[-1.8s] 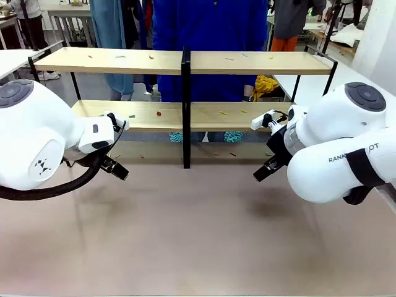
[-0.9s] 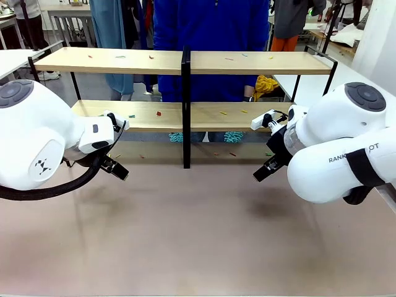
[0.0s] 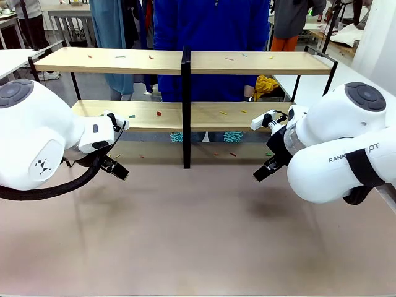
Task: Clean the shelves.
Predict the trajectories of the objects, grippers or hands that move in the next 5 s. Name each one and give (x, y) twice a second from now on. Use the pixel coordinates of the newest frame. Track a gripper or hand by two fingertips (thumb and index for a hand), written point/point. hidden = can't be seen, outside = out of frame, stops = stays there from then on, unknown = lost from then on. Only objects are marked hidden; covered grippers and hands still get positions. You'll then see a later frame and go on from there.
teal microfiber duster: (178, 135) (178, 135) (199, 105) (220, 75) (214, 21) (200, 2) (191, 1) (179, 1) (168, 3) (168, 6) (167, 9)
hand on the left: outside outside outside (203, 50)/(202, 56) (218, 10)/(222, 16) outside (183, 1)/(178, 1) (185, 2)/(178, 4) (187, 5)/(180, 8) (187, 6)/(182, 11) (187, 6)/(184, 14)
robot's left gripper: (125, 180)/(105, 166) (104, 137)/(80, 126) (68, 82)/(24, 69) (72, 79)/(28, 67) (70, 47)/(22, 39) (82, 44)/(36, 37) (89, 56)/(45, 47) (89, 56)/(44, 47) (89, 56)/(44, 47) (89, 56)/(44, 47) (106, 69)/(71, 67)
robot's right gripper: (275, 165)/(255, 179) (297, 129)/(271, 142) (334, 77)/(291, 95) (324, 74)/(282, 91) (313, 64)/(270, 79) (313, 58)/(269, 71) (311, 56)/(266, 68) (308, 58)/(260, 65) (315, 62)/(265, 64) stops

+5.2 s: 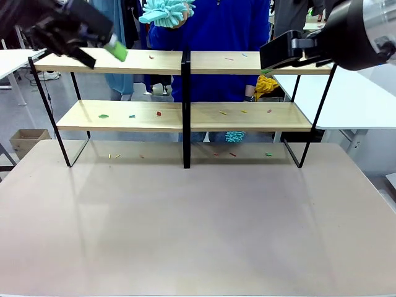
teal microfiber duster: (235, 136) (235, 136) (235, 136) (235, 136) (235, 136) (236, 136) (238, 136) (239, 137) (238, 139) hidden (246, 141)
hand on the left: (187, 6)/(184, 15) (188, 7)/(185, 16) (189, 7)/(186, 17) (189, 8)/(186, 17) (189, 8)/(186, 18) (188, 8)/(186, 18) (189, 8)/(186, 18) (187, 36)/(183, 44) (178, 107)/(175, 111) (170, 139)/(166, 143) (173, 140)/(168, 144)
robot's left gripper: (126, 57)/(101, 66) (134, 39)/(114, 58) (143, 10)/(131, 45) (162, 15)/(151, 48) (164, 8)/(155, 43) (164, 12)/(158, 36) (163, 21)/(162, 28) (158, 17)/(157, 21) outside outside outside

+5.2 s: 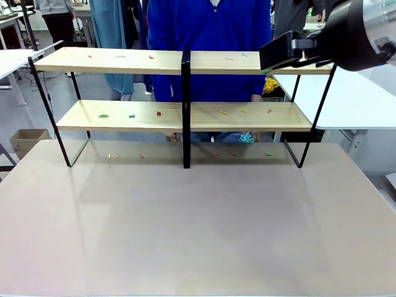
teal microfiber duster: hidden hidden hidden hidden hidden hidden hidden (43, 6) (104, 18) (155, 17) (174, 8)
teal microfiber duster: (246, 141) (232, 120) (218, 99) (204, 79) (227, 87) (250, 94) (273, 102) (297, 110) (282, 98) (245, 103) (200, 134)
yellow scrap: (223, 113) (223, 113) (223, 113) (223, 113) hidden hidden hidden hidden (334, 176) (337, 179) (337, 179)
yellow scrap: (244, 111) (244, 111) (244, 111) (244, 111) hidden hidden hidden hidden (341, 179) (338, 196) (338, 196)
pink scrap: (269, 111) (269, 111) (269, 111) (269, 111) hidden hidden hidden hidden hidden (327, 164) (327, 164)
hand on the left: (176, 139)/(173, 142) (186, 109)/(182, 113) (196, 79)/(192, 84) (206, 50)/(201, 54) (226, 57)/(220, 62) (246, 64)/(240, 69) (266, 71)/(259, 77) (286, 78)/(278, 84) (266, 66)/(259, 71) (229, 74)/(224, 79) (202, 104)/(197, 110)
hand on the right: (251, 135)/(254, 141) (248, 127)/(251, 133) (245, 119)/(248, 125) (241, 111)/(245, 117) outside outside outside outside outside outside outside
robot's left gripper: outside outside outside outside outside outside outside outside (24, 52)/(22, 57) outside/(159, 3) (158, 9)/(153, 13)

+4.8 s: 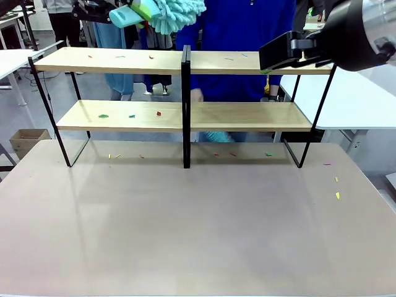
teal microfiber duster: (166, 11) (187, 3) (205, 24) (223, 45) (245, 50) (275, 61) (216, 37) (157, 13) hidden hidden hidden
teal microfiber duster: (214, 131) (179, 139) hidden hidden (179, 139) (197, 134) (210, 133) (222, 133) (253, 132) (270, 131) (244, 127)
pink scrap: (229, 59) (229, 59) hidden hidden hidden hidden hidden (273, 183) stops
blue scrap: (245, 55) (245, 55) (245, 55) (245, 55) hidden hidden hidden (304, 204) stops
salmon scrap: (216, 154) (216, 154) (216, 154) (216, 154) (216, 154) (216, 154) hidden hidden hidden hidden (303, 148)
thin red scrap: (233, 154) (233, 154) (233, 154) (233, 154) (233, 154) (233, 154) hidden hidden hidden hidden (303, 155)
green scrap: (269, 154) (269, 154) (269, 154) (269, 154) (269, 154) (269, 154) (269, 154) (269, 154) hidden hidden (298, 147)
hand on the left: (202, 104)/(197, 110) outside outside (177, 137)/(173, 141) outside (196, 99)/(192, 105) (212, 100)/(207, 105) (227, 100)/(221, 105) (251, 100)/(245, 105) (257, 100)/(251, 105) (227, 100)/(221, 105)
robot's left gripper: (151, 17)/(146, 22) (191, 10)/(185, 13) (210, 43)/(205, 45) (219, 61)/(214, 63) (238, 63)/(233, 65) (253, 69)/(249, 72) (227, 46)/(224, 52) (170, 10)/(168, 16) (1, 11)/outside outside outside

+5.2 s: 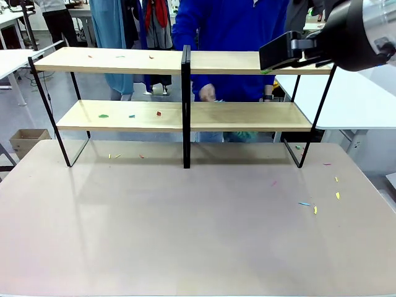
teal microfiber duster: hidden hidden hidden hidden (80, 1) (130, 10) (150, 17) (141, 13) (144, 18) (143, 30) (139, 42)
teal microfiber duster: (234, 125) hidden hidden hidden (193, 127) (174, 82) (170, 85) (139, 89) (103, 91) (116, 90) (143, 88)
green scrap: (103, 116) (103, 116) (103, 116) (103, 116) (103, 116) (103, 116) (103, 116) (103, 116) hidden hidden (79, 178)
red scrap: (159, 113) (159, 113) (159, 113) (159, 113) (159, 113) (159, 113) (159, 113) hidden hidden hidden (61, 174)
hand on the left: (215, 100)/(209, 105) (186, 117)/(182, 121) (178, 139)/(174, 142) (180, 116)/(178, 121) (182, 93)/(181, 100) (171, 49)/(166, 52) (171, 51)/(165, 56) (149, 53)/(141, 57) (114, 51)/(104, 53) outside outside
hand on the right: outside outside (246, 139)/(250, 144) (250, 135)/(253, 140) (254, 131)/(256, 137) (262, 126)/(265, 132) outside outside outside outside (238, 132)/(239, 137)
robot's left gripper: outside outside outside outside outside (133, 27)/(128, 32) (141, 30)/(137, 34) (130, 24)/(126, 28) (137, 33)/(133, 38) (149, 59)/(144, 62) (136, 67)/(131, 69)

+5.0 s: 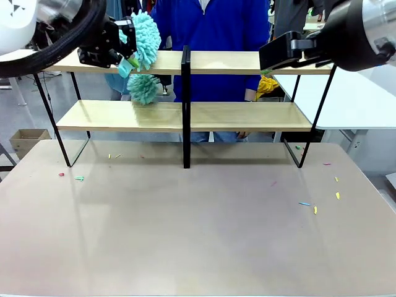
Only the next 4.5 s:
teal microfiber duster: (139, 42) (132, 49) (96, 49) (39, 29) (41, 19) hidden hidden hidden hidden hidden
teal microfiber duster: (143, 88) hidden (169, 133) (164, 118) (166, 124) (149, 135) (113, 137) (104, 134) (119, 133) (108, 139)
pale yellow scrap: (110, 156) (110, 156) (110, 156) (110, 156) (110, 156) hidden hidden hidden (79, 156) hidden
salmon scrap: (142, 156) (142, 156) (142, 156) (142, 156) (142, 156) hidden hidden hidden (56, 154) (56, 154)
hand on the left: outside (165, 121)/(160, 124) (166, 122)/(162, 126) (161, 93)/(156, 97) (167, 93)/(161, 96) (162, 100)/(155, 104) (143, 100)/(134, 104) (137, 100)/(129, 104) (146, 101)/(137, 105) (139, 103)/(129, 106)
hand on the right: (238, 132)/(239, 137) (235, 137)/(238, 142) (237, 136)/(240, 141) (235, 120)/(237, 125) (242, 111)/(245, 117) (245, 112)/(248, 117) (242, 111)/(245, 117) (242, 112)/(246, 117) stops
robot's left gripper: (136, 67)/(131, 69) (128, 73)/(124, 75) (96, 75)/(91, 76) (15, 40)/(8, 40) (40, 39)/(34, 40) (49, 3)/(46, 8) outside outside outside outside

